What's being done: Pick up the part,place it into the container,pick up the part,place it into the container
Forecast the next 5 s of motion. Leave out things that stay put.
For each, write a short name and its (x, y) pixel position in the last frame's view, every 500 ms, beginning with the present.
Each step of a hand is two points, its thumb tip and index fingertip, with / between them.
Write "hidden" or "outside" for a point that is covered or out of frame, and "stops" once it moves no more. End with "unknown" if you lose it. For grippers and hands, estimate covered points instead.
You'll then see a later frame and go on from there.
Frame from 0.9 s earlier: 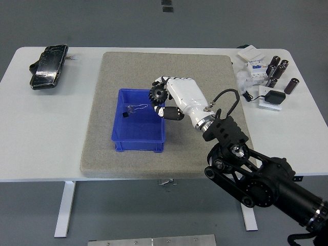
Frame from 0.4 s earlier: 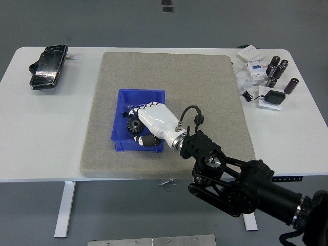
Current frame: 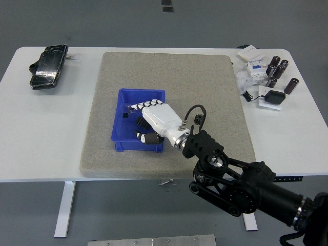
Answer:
large black gear: (143, 121) (152, 121) stops
small black gear: (199, 119) (199, 119) (199, 119) (199, 119) (188, 105) (155, 107) (136, 130) (132, 139) stops
white and black robot hand: (135, 132)/(129, 107) (181, 100)/(183, 80) (189, 115)/(191, 98) (197, 124)/(197, 111) (188, 111)/(186, 99) (156, 114)/(151, 101) (142, 120)/(137, 97) (160, 108)/(162, 80) (186, 105)/(189, 91) (217, 103)/(213, 91) (234, 106)/(223, 90)

